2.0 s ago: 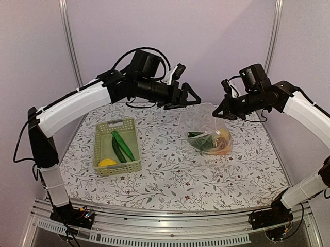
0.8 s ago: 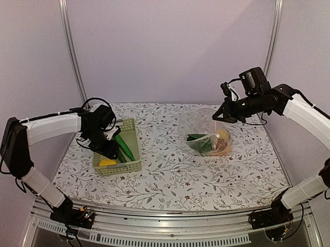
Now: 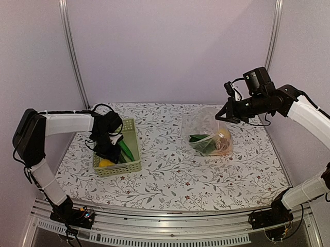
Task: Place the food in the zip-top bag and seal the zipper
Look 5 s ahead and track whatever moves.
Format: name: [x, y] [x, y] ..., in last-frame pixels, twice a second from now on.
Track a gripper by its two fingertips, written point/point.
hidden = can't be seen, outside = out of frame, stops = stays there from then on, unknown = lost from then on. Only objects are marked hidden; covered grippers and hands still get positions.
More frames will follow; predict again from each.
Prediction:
yellow lemon: [107, 164] [108, 163] [105, 164] [106, 163] [103, 163] [111, 164] [120, 161] [124, 161] [127, 159] [151, 121] [196, 113]
dark green cucumber: [118, 151] [118, 151] [117, 153] [117, 153] [117, 153] [119, 153] [124, 152] stops
robot's left gripper: [108, 159]/[117, 163] [114, 139]/[124, 142] [102, 159]/[115, 164] [105, 158]/[114, 161] [98, 159]/[112, 164] [107, 163]/[118, 166] [118, 147]/[133, 150] [116, 161]/[132, 158] [122, 161]/[133, 158] [145, 117]/[155, 113] [196, 108]/[206, 111]

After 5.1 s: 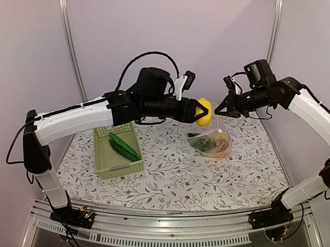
clear zip-top bag: [206, 132] [206, 133] [206, 132] [207, 132] [206, 128] [205, 125] [209, 123] [206, 125] [204, 125] stops
yellow lemon: [203, 112] [215, 136] [215, 134] [215, 135] [212, 134] [211, 132] [214, 131] [212, 132] stops
leafy green vegetable: [201, 142] [200, 144] [199, 144] [199, 143] [199, 138] [196, 133] [198, 131] [197, 133] [195, 134] stops
brown potato: [220, 144] [220, 146] [220, 146] [218, 147] [214, 144] [211, 144] [214, 144] [213, 145] stops
orange mango: [221, 153] [220, 154] [219, 155] [217, 156] [212, 155] [206, 153] stops
pale yellow round fruit: [221, 137] [221, 139] [221, 139] [221, 140] [218, 139] [215, 137] stops
robot's left gripper: [197, 110]/[207, 112] [199, 121]/[215, 128] [181, 94]/[199, 99] [174, 127]/[184, 127] [187, 112]/[187, 112] [190, 108]/[190, 108] [191, 101]/[196, 100] [172, 102]/[187, 100] [105, 121]/[116, 113] [105, 132]/[114, 125] [108, 135]/[115, 130]
robot's right gripper: [215, 112]/[216, 112] [215, 113]/[215, 113] [215, 113]/[216, 113] [216, 113]/[216, 113] [217, 118]/[221, 119] [218, 109]/[221, 109] [226, 104]/[226, 104] [224, 109]/[224, 109] [221, 109]/[221, 109] stops

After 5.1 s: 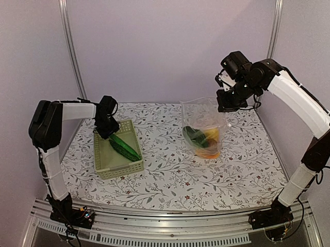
clear zip-top bag: [203, 126] [203, 126] [204, 127] [203, 128] [193, 127] [195, 131] [195, 139] [193, 141] [194, 140] [196, 138] [197, 136]
yellow lemon: [210, 134] [210, 134] [210, 134] [207, 132] [199, 134] [197, 136] [199, 145] [200, 148] [202, 146] [202, 144] [204, 142]
bright green cucumber: [125, 146] [124, 144] [125, 129] [134, 100] [149, 70] [178, 83] [190, 96] [194, 117] [193, 132] [190, 140] [192, 140]
leafy green vegetable: [195, 137] [195, 137] [196, 138] [198, 143] [187, 143] [189, 149] [188, 156] [186, 156] [187, 154] [189, 153] [191, 152]
brown potato: [211, 145] [211, 145] [212, 144] [214, 145] [204, 147] [206, 148] [207, 157] [204, 160] [206, 159] [206, 158] [208, 155]
orange mango: [207, 153] [207, 153] [208, 153] [208, 152] [201, 156] [201, 158] [203, 167] [203, 170] [204, 168] [204, 167] [210, 162]
pale yellow round fruit: [214, 138] [214, 138] [214, 138] [213, 136] [205, 139] [204, 141] [206, 150] [205, 152] [206, 151] [207, 150] [209, 146]
robot's left gripper: [108, 137]/[115, 132] [112, 137]/[115, 135] [110, 112]/[114, 110] [126, 71]/[130, 69] [142, 34]/[146, 32] [179, 51]/[183, 52] [187, 63]/[192, 64] [196, 94]/[200, 96] [193, 96]/[211, 106] [156, 83]/[174, 86] [110, 123]/[121, 118]
robot's right gripper: [219, 110]/[219, 110] [219, 111]/[219, 111] [219, 110]/[219, 110] [215, 108]/[215, 108] [202, 103]/[202, 103] [202, 103]/[202, 103] [204, 114]/[204, 114] [204, 113]/[204, 113] [205, 113]/[205, 113] stops

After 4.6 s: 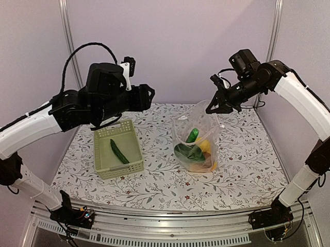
dark green cucumber: [119, 152] [119, 152] [119, 152] [119, 152] [119, 152] [120, 149] [132, 115] [160, 85] [189, 93] [195, 114] [194, 130]
orange mango: [205, 166] [210, 162] [210, 163] [210, 163] [211, 164] [211, 164] [211, 164] [210, 163] [207, 163] [207, 166] [210, 166]
robot's left gripper: [139, 93]/[154, 92] [107, 127]/[118, 121] [103, 138]/[112, 133] [107, 143]/[116, 140] [111, 144]/[116, 142] [112, 141]/[114, 140] [120, 97]/[123, 95] [154, 49]/[157, 49] [192, 69]/[195, 70] [195, 91]/[198, 93] [188, 98]/[203, 108]
robot's right gripper: [207, 112]/[207, 112] [205, 113]/[205, 113] [204, 113]/[204, 113] [204, 114]/[204, 114] [205, 114]/[205, 114] [206, 115]/[206, 115] [204, 116]/[204, 116] [199, 109]/[199, 109] [199, 112]/[199, 112] [201, 109]/[201, 109] [204, 109]/[204, 109]

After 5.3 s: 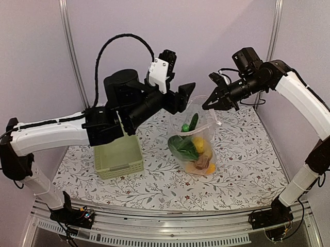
clear zip-top bag: [193, 135] [198, 140] [198, 145] [198, 145] [194, 142] [181, 142] [174, 152] [174, 153] [173, 154] [174, 152] [184, 140]
yellow lemon: [199, 144] [203, 146] [203, 151] [203, 152] [201, 148] [193, 142] hidden [181, 159] [181, 159] [181, 160] [193, 147]
bright green cucumber: [185, 136] [191, 144] hidden hidden hidden [166, 146] [161, 157] [157, 158] [156, 157] [156, 155] [170, 137]
dark green cucumber: [191, 131] [195, 136] hidden hidden hidden [178, 142] hidden [167, 158] [166, 157] [167, 155] [181, 139]
leafy green vegetable: [184, 148] [191, 157] [193, 160] [193, 160] [187, 155] [172, 152] [168, 163] [166, 163] [164, 163] [164, 163] [172, 145]
brown potato: [202, 162] [208, 160] [210, 163] [210, 163] [207, 159] [194, 156] [189, 164] [190, 167] [189, 168] [188, 168] [194, 157]
orange mango: [203, 169] [211, 167] [211, 169] [211, 169] [209, 167] [200, 168] [196, 177] [196, 180] [196, 181] [196, 182] [197, 172]
pale yellow round fruit: [207, 153] [211, 152] [212, 156] [212, 156] [211, 153] [206, 151] hidden hidden [197, 168] [197, 168] [204, 158]
robot's left gripper: [175, 76]/[195, 86] [171, 98]/[179, 113] [205, 128]/[212, 143] [209, 140]/[215, 151] [212, 139]/[212, 139] [190, 108]/[190, 108] [193, 123]/[193, 123] [190, 125]/[190, 125] [185, 125]/[185, 125] [179, 123]/[181, 125] [166, 106]/[172, 111]
robot's right gripper: [203, 108]/[203, 108] [205, 119]/[205, 119] [205, 123]/[205, 123] [205, 123]/[205, 123] [205, 116]/[210, 119] [221, 99]/[224, 103] [205, 108]/[207, 108] [194, 115]/[194, 114] [191, 118]/[191, 117] [193, 114]/[193, 114] [202, 110]/[202, 110]

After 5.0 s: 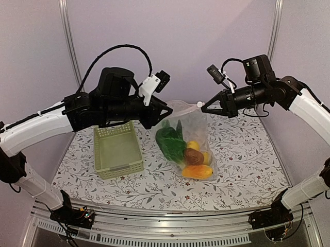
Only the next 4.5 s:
clear zip-top bag: [184, 140] [186, 144] [188, 147] [188, 147] [187, 147] [187, 147] [188, 148] stops
yellow lemon: [193, 147] [196, 150] [198, 154] [199, 154] [199, 153] [199, 153] [200, 154] [199, 154] [198, 154] [196, 153]
bright green cucumber: [170, 136] [172, 140] [174, 144] [174, 144] [174, 144] [174, 144] [175, 144] [174, 145] [173, 146] [171, 150]
dark green cucumber: [181, 139] [183, 142] [186, 145] [185, 145] [185, 145] [186, 145] [187, 145] [186, 146] [184, 147] [182, 149]
leafy green vegetable: [172, 145] [174, 149] [176, 153] [176, 153] [176, 152] [176, 152] [177, 152] [176, 154] [176, 155] [176, 158]
brown potato: [193, 157] [196, 161] [200, 164] stops
orange mango: [197, 172] [201, 175] [204, 179] [205, 178] [205, 178] [205, 179] [204, 180] [205, 179] [207, 178] [209, 175]
pale yellow round fruit: [204, 158] [208, 161] [212, 164] [212, 164] [212, 163] [212, 164] [213, 166] [213, 164] [212, 163] [211, 160]
robot's left gripper: [166, 106]/[172, 111] [193, 93]/[201, 105] [201, 110]/[204, 116] [196, 110]/[198, 114] [198, 108]/[200, 111] [199, 108]/[200, 111] [200, 111]/[201, 113] [199, 110]/[201, 112] [201, 113]/[202, 114] [201, 113]/[202, 113]
robot's right gripper: [202, 110]/[202, 110] [202, 115]/[202, 114] [203, 116]/[203, 116] stops

